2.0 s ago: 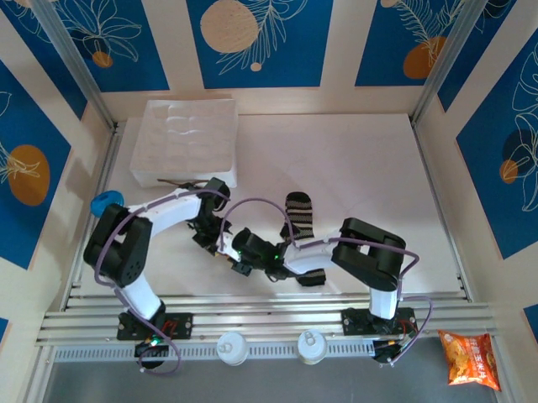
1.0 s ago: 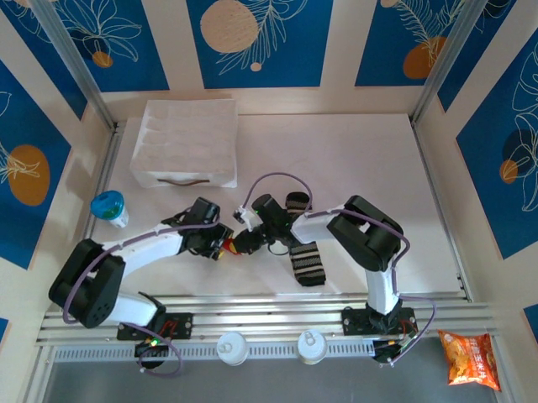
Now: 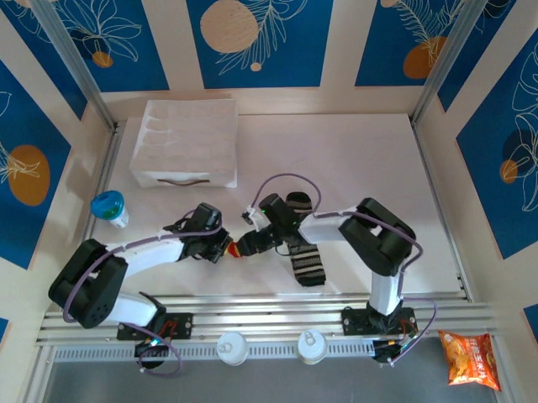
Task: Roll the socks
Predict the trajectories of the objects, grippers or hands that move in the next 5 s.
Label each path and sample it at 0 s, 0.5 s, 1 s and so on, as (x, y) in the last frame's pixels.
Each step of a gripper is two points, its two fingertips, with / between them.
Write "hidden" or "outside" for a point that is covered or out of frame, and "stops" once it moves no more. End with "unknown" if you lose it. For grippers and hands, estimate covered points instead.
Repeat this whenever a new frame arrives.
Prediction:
red sock: (231, 249) (223, 210) (218, 156) (217, 156) hidden hidden (224, 172) stops
black striped sock: (302, 239) (302, 239) (302, 239) (302, 239) (302, 239) (302, 239) (302, 239) (302, 239) (302, 239) (300, 238) (290, 233)
robot's left gripper: (229, 246)/(229, 245) (219, 214)/(220, 212) (209, 138)/(211, 136) (211, 147)/(213, 146) (220, 156)/(223, 156) (222, 163)/(226, 163) (211, 162)/(237, 158) (216, 160)/(219, 158) (223, 173)/(235, 167) (218, 175)/(237, 164) (218, 227)/(234, 219)
robot's right gripper: (237, 250)/(245, 247) (259, 218)/(275, 208) (281, 201)/(301, 190) (287, 201)/(308, 189) (293, 202)/(315, 188) (294, 203)/(316, 190) (296, 201)/(318, 189) (300, 195)/(319, 185) (312, 208)/(328, 203) (305, 240)/(319, 239) (279, 236)/(291, 237)

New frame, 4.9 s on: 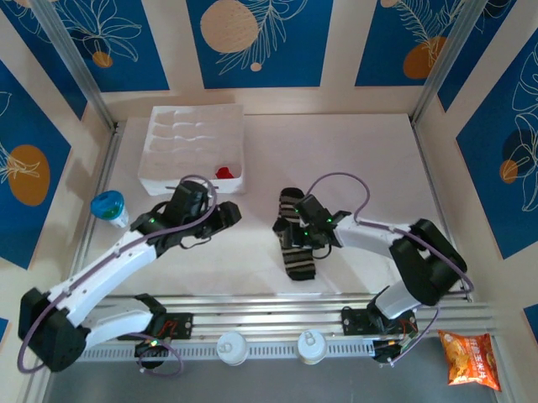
black striped sock: (293, 234) (278, 228) (262, 222) (255, 220) (253, 215) (253, 217) (252, 218) (252, 220) (250, 224) stops
robot's left gripper: (222, 223)/(238, 215) (214, 238)/(228, 230) (224, 249)/(230, 244) (223, 251)/(228, 245) (223, 253)/(229, 246) (226, 258)/(232, 247) (236, 258)/(244, 242) (239, 257)/(244, 244) (236, 260)/(236, 260) (228, 263)/(228, 262) (228, 263)/(228, 262)
robot's right gripper: (288, 241)/(301, 242) (245, 225)/(260, 225) (266, 263)/(273, 241) (270, 272)/(268, 254) (257, 254)/(257, 254) (251, 257)/(251, 257) (251, 257)/(251, 256) (250, 257)/(250, 257) (248, 267)/(254, 257) (248, 279)/(250, 255) (240, 268)/(242, 255)

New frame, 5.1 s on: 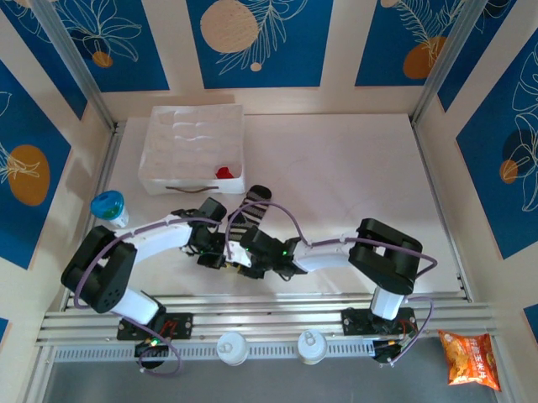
black striped sock: (246, 223) (247, 222) (247, 221) (248, 220) (250, 219) (251, 218) (251, 217) (252, 216) (253, 215) stops
robot's left gripper: (228, 263)/(229, 262) (224, 264)/(229, 252) (220, 255)/(224, 247) (225, 255)/(231, 246) (226, 254)/(230, 249) (229, 248)/(230, 246) (229, 248)/(231, 246) (229, 248)/(231, 246) (223, 248)/(231, 239) (212, 244)/(222, 229) (228, 246)/(238, 232)
robot's right gripper: (241, 266)/(243, 257) (243, 259)/(243, 259) (241, 255)/(241, 255) (243, 255)/(243, 255) (242, 255)/(242, 255) (249, 264)/(256, 254) (247, 265)/(249, 245) (241, 256)/(242, 243) (240, 249)/(240, 249) (245, 248)/(245, 247) (246, 244)/(246, 244)

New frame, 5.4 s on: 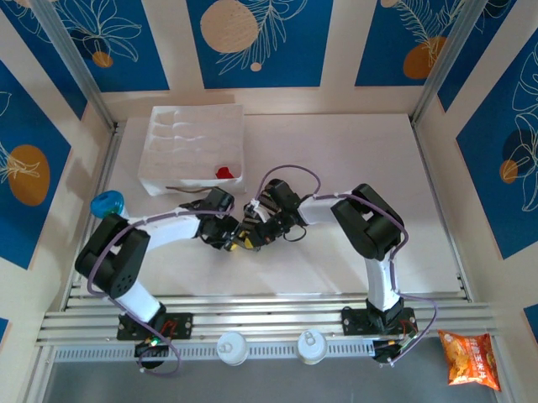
black striped sock: (259, 216) (258, 221) (258, 224) (258, 222) (260, 220) (260, 219) (260, 219) (263, 220) (265, 221) (268, 223) (270, 224)
robot's left gripper: (237, 244)/(242, 237) (237, 249)/(237, 248) (233, 254)/(234, 254) (234, 254)/(234, 254) (221, 258)/(232, 243) (229, 252)/(239, 239) (240, 248)/(243, 243) (243, 249)/(245, 246) (246, 250)/(247, 248) (247, 251)/(249, 249) (233, 253)/(244, 239)
robot's right gripper: (247, 245)/(248, 245) (250, 260)/(256, 250) (245, 268)/(249, 252) (245, 256)/(245, 254) (248, 253)/(249, 251) (248, 249)/(249, 249) (249, 250)/(250, 249) (257, 259)/(265, 245) (253, 261)/(258, 243) (255, 252)/(256, 249) (249, 252)/(250, 250)

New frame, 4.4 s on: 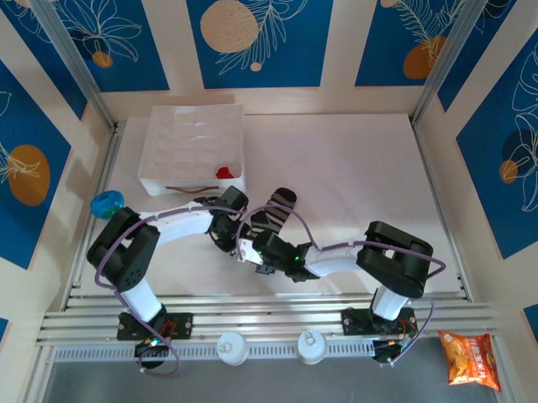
black striped sock: (268, 222) (270, 223) (271, 224) (274, 224) (276, 223) (273, 225) (266, 228) (259, 230) stops
robot's left gripper: (247, 251)/(249, 249) (238, 252)/(244, 243) (227, 247)/(240, 230) (239, 247)/(248, 235) (248, 247)/(253, 240) (239, 246)/(239, 246) (236, 254)/(236, 253) (235, 258)/(235, 258) (235, 258)/(235, 257) (234, 255)/(234, 255) (226, 248)/(238, 228)
robot's right gripper: (255, 252)/(256, 248) (250, 251)/(251, 249) (253, 252)/(254, 250) (258, 250)/(259, 248) (259, 248)/(261, 246) (249, 247)/(251, 246) (255, 260)/(261, 246) (254, 265)/(258, 248) (250, 267)/(252, 252) (249, 256)/(249, 255) (251, 253)/(251, 252)

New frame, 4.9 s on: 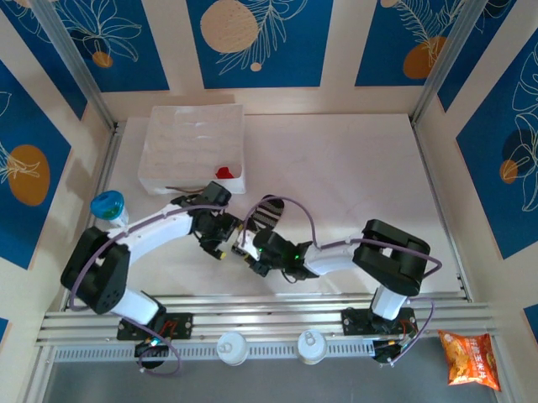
black striped sock: (259, 228) (263, 227) (267, 226) (270, 225) (270, 226) (269, 227) (267, 227) (266, 228) (268, 228) stops
robot's left gripper: (225, 252)/(238, 232) (232, 249)/(240, 235) (245, 247)/(248, 242) (248, 246)/(250, 244) (249, 246)/(250, 244) (249, 246)/(250, 244) (231, 253)/(244, 235) (230, 252)/(241, 238) (240, 245)/(246, 238) stops
robot's right gripper: (250, 255)/(251, 253) (253, 250)/(253, 249) (253, 249)/(254, 249) (259, 255)/(268, 242) (257, 262)/(263, 243) (259, 249)/(259, 247) (252, 253)/(253, 252) (253, 251)/(254, 250) (252, 250)/(253, 249) (263, 256)/(272, 244) (251, 256)/(258, 240)

